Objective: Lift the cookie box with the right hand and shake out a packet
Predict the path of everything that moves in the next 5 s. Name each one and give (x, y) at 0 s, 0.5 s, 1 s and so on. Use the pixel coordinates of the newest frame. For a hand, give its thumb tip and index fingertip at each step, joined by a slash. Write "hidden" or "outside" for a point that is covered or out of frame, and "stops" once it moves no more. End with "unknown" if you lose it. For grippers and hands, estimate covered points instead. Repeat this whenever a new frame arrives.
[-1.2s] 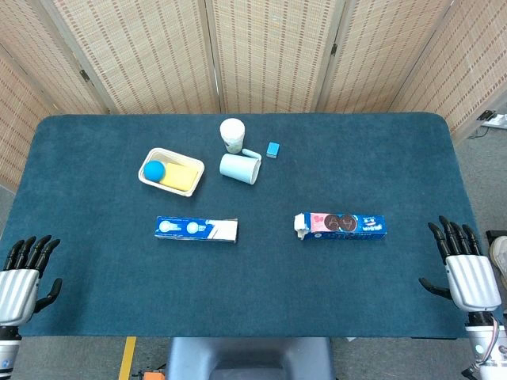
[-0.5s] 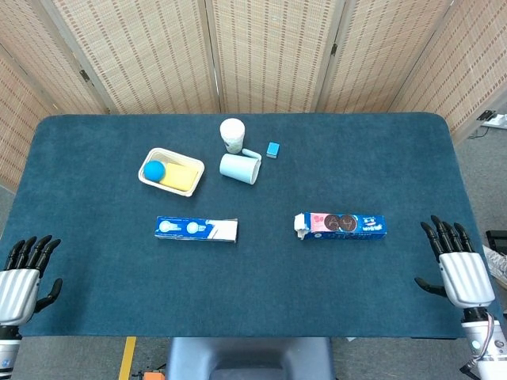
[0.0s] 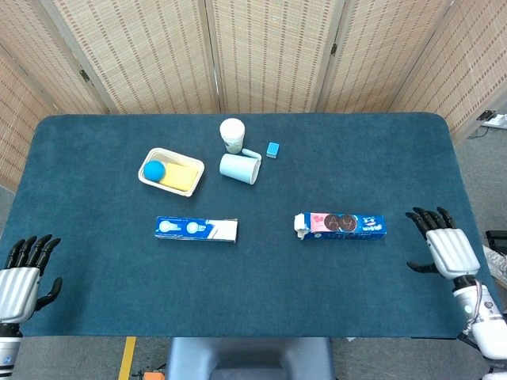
blue and pink cookie box: (341, 226) (341, 226) (341, 226) (341, 225) (345, 219) (363, 208) (389, 189) (397, 186) (356, 201) (317, 218) (310, 228)
right robot hand: (408, 264)/(406, 214) (379, 241)/(374, 207) (378, 241)/(374, 210) (376, 237)/(372, 211) (382, 229)/(377, 205) (400, 217)/(391, 187) (422, 205)/(415, 167) (431, 206)/(429, 167) (392, 220)/(395, 188) (352, 234)/(356, 205) (360, 241)/(361, 198)

